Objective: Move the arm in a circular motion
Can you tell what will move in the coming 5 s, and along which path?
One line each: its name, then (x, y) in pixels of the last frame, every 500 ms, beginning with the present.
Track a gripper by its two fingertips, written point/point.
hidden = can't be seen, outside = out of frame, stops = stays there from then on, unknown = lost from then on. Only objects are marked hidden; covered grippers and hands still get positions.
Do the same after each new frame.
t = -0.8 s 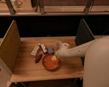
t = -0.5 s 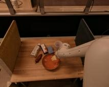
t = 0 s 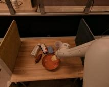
robot's right gripper: (52, 59)/(60, 53) (52, 59)/(60, 53) (52, 59)/(60, 53) (51, 59)/(60, 53) (49, 56)/(57, 50) (52, 51)/(60, 43) (52, 50)/(61, 42) (56, 43)/(64, 36) (46, 41)/(52, 33) (37, 44)/(43, 36) (42, 50)/(48, 41)

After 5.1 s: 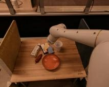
robot's right gripper: (44, 50)/(50, 41) (56, 48)/(64, 40) (51, 44)/(59, 37) (42, 48)/(48, 40) (44, 54)/(51, 46) (57, 51)/(65, 44) (51, 45)/(58, 39) (41, 49)/(46, 41) (42, 54)/(47, 45) (55, 52)/(62, 43) (52, 46)/(58, 38)

